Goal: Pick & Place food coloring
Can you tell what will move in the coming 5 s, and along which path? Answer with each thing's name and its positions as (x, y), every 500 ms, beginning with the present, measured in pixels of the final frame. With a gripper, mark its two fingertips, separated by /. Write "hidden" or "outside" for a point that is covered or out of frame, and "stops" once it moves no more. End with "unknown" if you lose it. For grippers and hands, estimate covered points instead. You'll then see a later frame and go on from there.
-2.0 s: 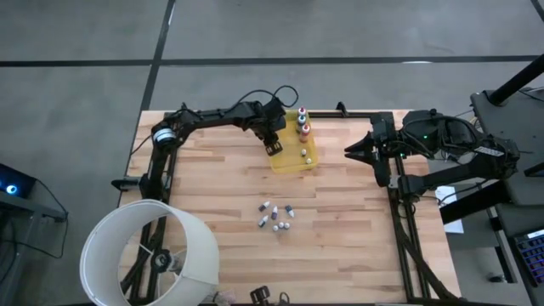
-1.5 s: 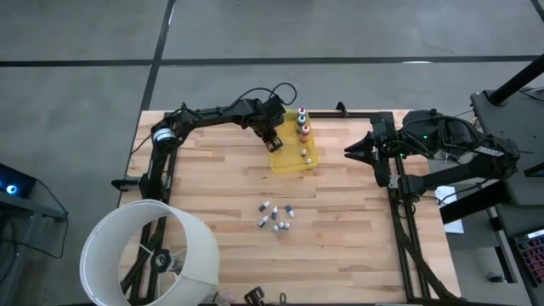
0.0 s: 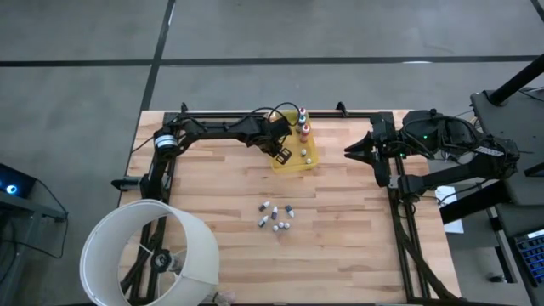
robot's left gripper: (274, 147)/(276, 149) (276, 149)/(278, 151) (276, 151)/(277, 152) (275, 148)/(276, 150) (276, 148)/(277, 150) (275, 148)/(278, 150) (275, 148)/(278, 151) (282, 143)/(285, 147) (275, 163)/(277, 167) (268, 183)/(270, 188) (262, 189)/(264, 193)
robot's right gripper: (344, 155)/(344, 152) (344, 155)/(344, 152) (344, 155)/(344, 152) (344, 155)/(344, 152) (344, 155)/(344, 152) (344, 155)/(344, 152) (344, 155)/(344, 152) (344, 155)/(344, 152) (344, 155)/(344, 152) (341, 157)/(341, 154) (333, 161)/(333, 158)

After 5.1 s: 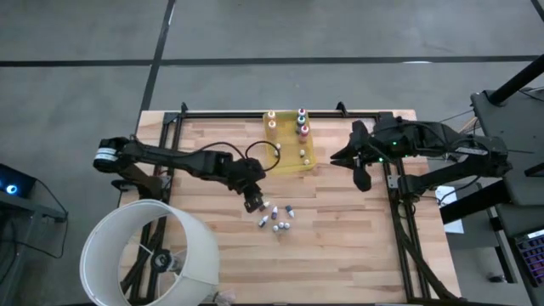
small red food coloring bottle: (264, 206) (264, 206) (264, 206) (264, 206) (264, 206) (264, 206) (264, 205) (263, 204) (262, 203) (269, 196) (276, 175)
robot's left gripper: (260, 191)/(262, 195) (259, 191)/(263, 200) (258, 199)/(261, 208) (257, 203)/(262, 211) (252, 197)/(258, 205) (254, 204)/(260, 212) (258, 204)/(265, 212) (259, 200)/(265, 207) (261, 204)/(264, 207) (269, 202)/(271, 204) (277, 171)/(278, 174)

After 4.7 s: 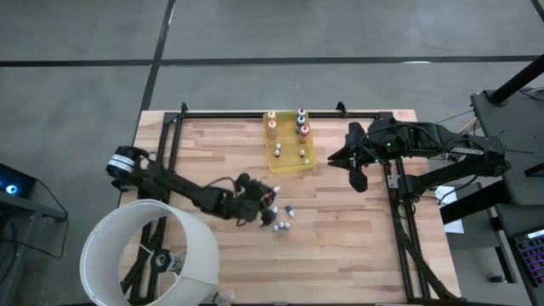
small red food coloring bottle: (274, 191) (278, 164) (286, 159) (293, 155) (298, 158) (298, 159) (298, 160) (298, 161) (298, 161) (300, 162) (301, 157)
robot's left gripper: (274, 191)/(276, 193) (279, 163)/(280, 166) (291, 156)/(292, 159) (295, 157)/(295, 160) (299, 161)/(298, 163) (298, 163)/(298, 165) (298, 163)/(298, 165) (298, 163)/(298, 165) (298, 163)/(298, 166) (295, 156)/(296, 165) (284, 150)/(287, 159)
robot's right gripper: (328, 163)/(328, 160) (327, 162)/(327, 159) (324, 159)/(324, 153) (321, 158)/(320, 146) (308, 162)/(307, 149) (302, 166)/(301, 154) (300, 167)/(299, 156) (300, 164)/(299, 159) (300, 163)/(299, 160) (303, 165)/(303, 162) (307, 160)/(308, 157)

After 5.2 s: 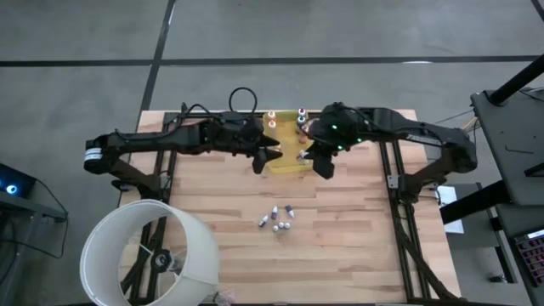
robot's left gripper: (280, 144)/(283, 153) (274, 141)/(279, 150) (268, 138)/(273, 147) stops
robot's right gripper: (305, 157)/(306, 154) (300, 149)/(301, 147) (299, 152)/(300, 150) (297, 151)/(297, 149) (298, 159)/(298, 157) (299, 159)/(299, 157) (296, 161)/(296, 159) (298, 162)/(298, 160) (299, 164)/(300, 162) (299, 166)/(300, 160) (298, 158)/(299, 152)

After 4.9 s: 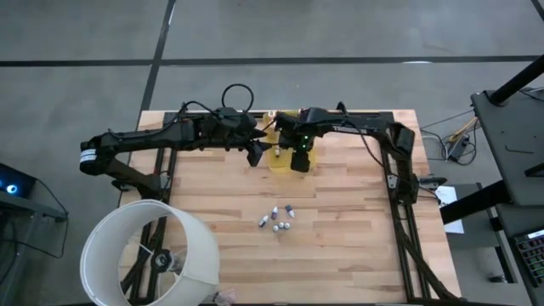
robot's left gripper: (267, 135)/(272, 144) (266, 136)/(271, 145) (268, 145)/(271, 155) (261, 178)/(261, 188) (255, 193)/(258, 201) (254, 205)/(260, 211) (256, 214)/(264, 221) (256, 218)/(264, 225) (256, 218)/(263, 225) (256, 219)/(263, 225) (259, 221)/(261, 224)
robot's right gripper: (297, 159)/(297, 153) (305, 161)/(306, 156) (310, 184)/(311, 179) (316, 201)/(317, 197) (316, 200)/(317, 196) stops

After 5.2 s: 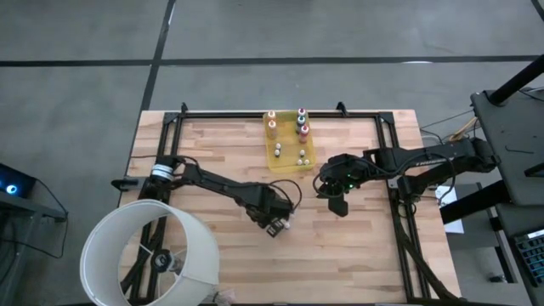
small blue food coloring bottle: hidden (279, 190) (285, 188) (293, 185) (298, 183) (298, 183) (298, 181) (299, 182) (301, 179) (304, 172) (300, 162)
robot's left gripper: (260, 218)/(262, 220) (271, 194)/(273, 197) (291, 194)/(292, 196) (298, 190)/(298, 193) (298, 188)/(298, 190) (298, 187)/(298, 189) (299, 185)/(299, 187) (298, 186)/(298, 188) (294, 180)/(294, 186) (285, 157)/(287, 164) (270, 152)/(273, 159)
robot's right gripper: (317, 197)/(317, 193) (312, 191)/(311, 187) (309, 176)/(307, 166) (311, 182)/(307, 168) (301, 183)/(298, 170) (301, 188)/(298, 176) (300, 187)/(298, 179) (300, 185)/(299, 182) (301, 186)/(300, 183) (306, 174)/(305, 171) (298, 163)/(299, 160)

